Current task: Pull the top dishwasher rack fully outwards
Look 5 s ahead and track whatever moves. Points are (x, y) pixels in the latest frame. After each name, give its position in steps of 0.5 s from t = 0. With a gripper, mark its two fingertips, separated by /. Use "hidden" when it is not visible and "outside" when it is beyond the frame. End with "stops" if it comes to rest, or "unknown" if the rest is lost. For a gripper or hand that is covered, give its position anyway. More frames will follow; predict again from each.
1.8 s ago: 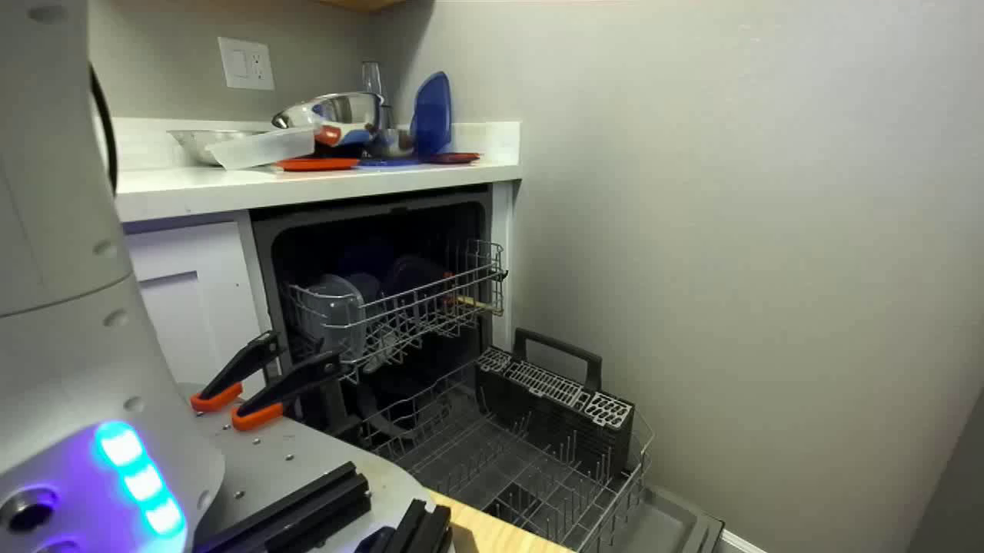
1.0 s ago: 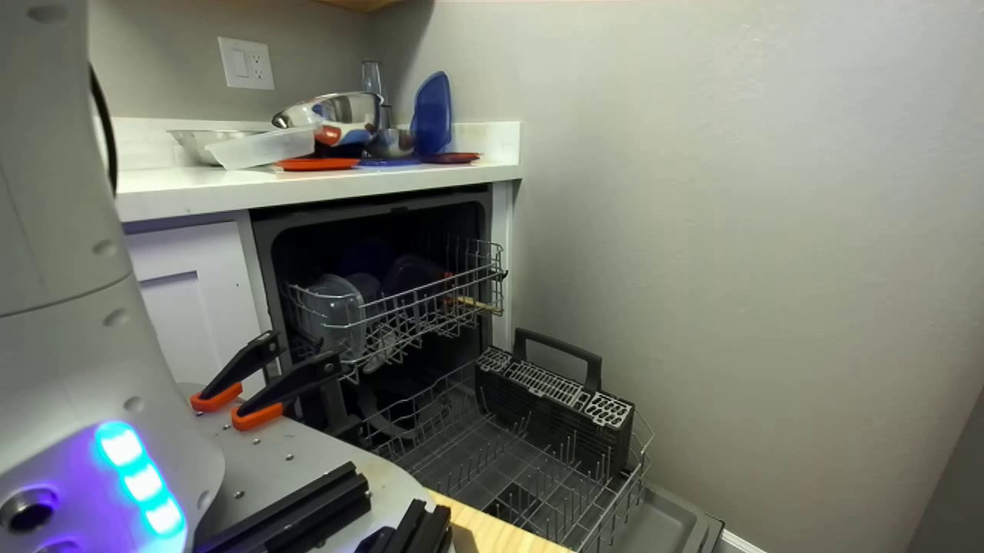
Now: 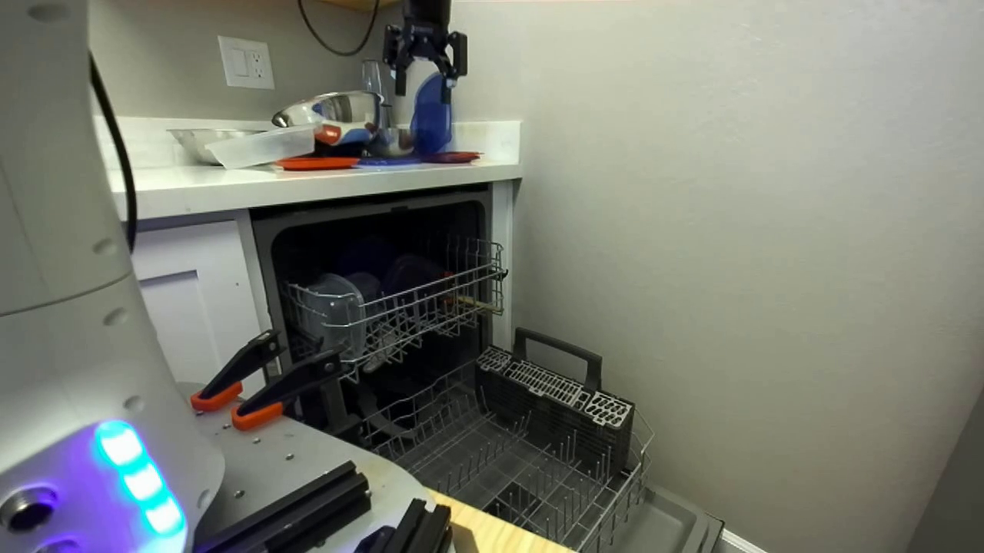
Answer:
grey wire dishwasher rack holding plastic containers: (378, 292) (378, 292) (378, 292) (378, 292) (378, 292) (378, 292) (378, 292) (378, 292) (378, 292) (381, 293) (398, 301)
gripper: (444, 107)/(404, 100) (455, 168)/(422, 158) (458, 184)/(426, 174) (458, 186)/(426, 176) (461, 233)/(435, 218) (454, 264)/(433, 245) (452, 285)/(431, 265) (451, 295)/(431, 275) (462, 301)/(440, 284) (470, 306)/(448, 289) (499, 327)/(477, 309)

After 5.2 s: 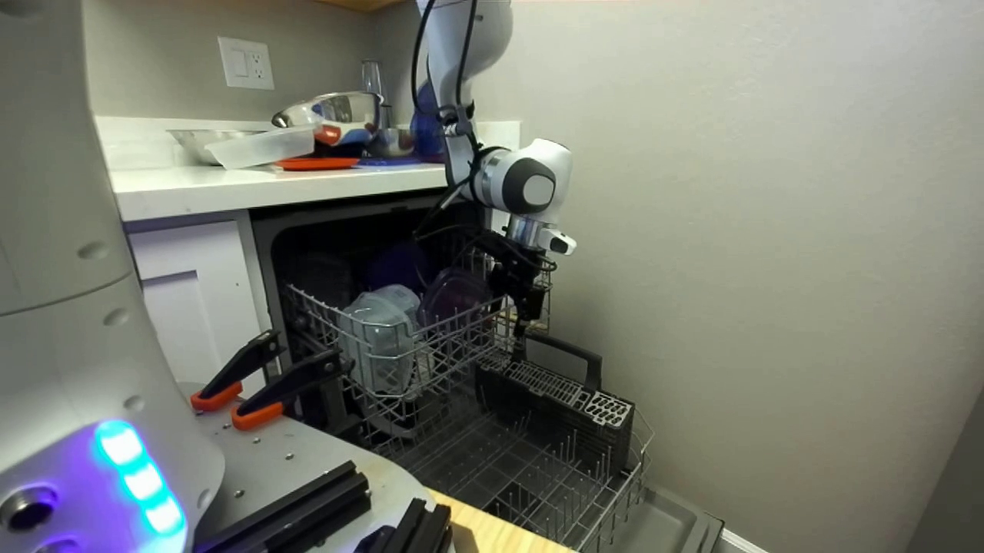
grey wire dishwasher rack holding plastic containers: (407, 306) (420, 312) (432, 318) (434, 319) (435, 320) (435, 320) (435, 320) (435, 320) (437, 321) (446, 325) (459, 331)
gripper: (515, 335)/(493, 317) (537, 340)/(514, 321) (561, 333)/(534, 316) (545, 316)/(515, 303) (520, 312)/(489, 301) (519, 313)/(488, 301) (528, 315)/(500, 305) (556, 323)/(528, 314) (560, 338)/(531, 328) (596, 358)/(561, 343) (644, 362)/(603, 344)

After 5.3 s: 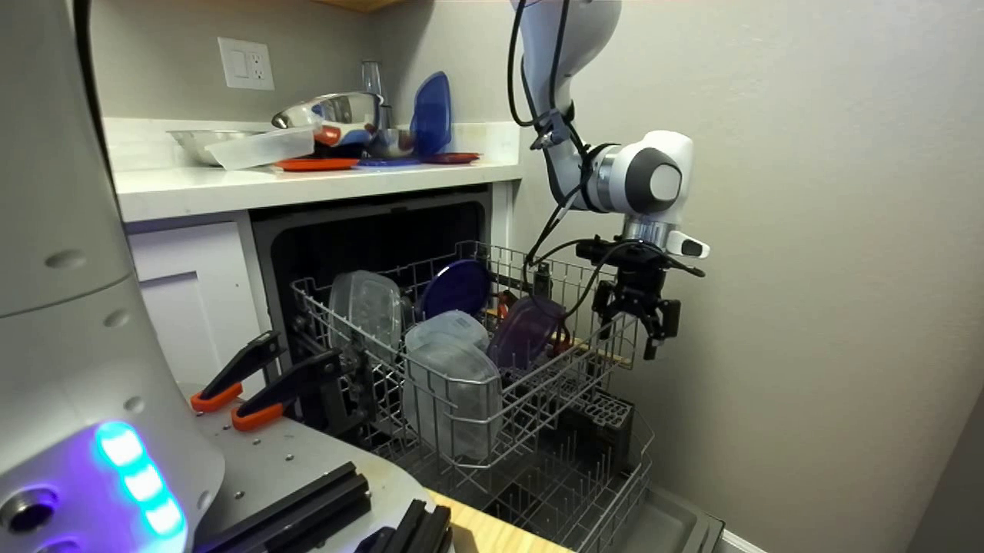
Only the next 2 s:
gripper: (647, 359)/(606, 341) (650, 363)/(609, 345) (650, 362)/(609, 344) (638, 337)/(595, 313) (632, 323)/(587, 295)

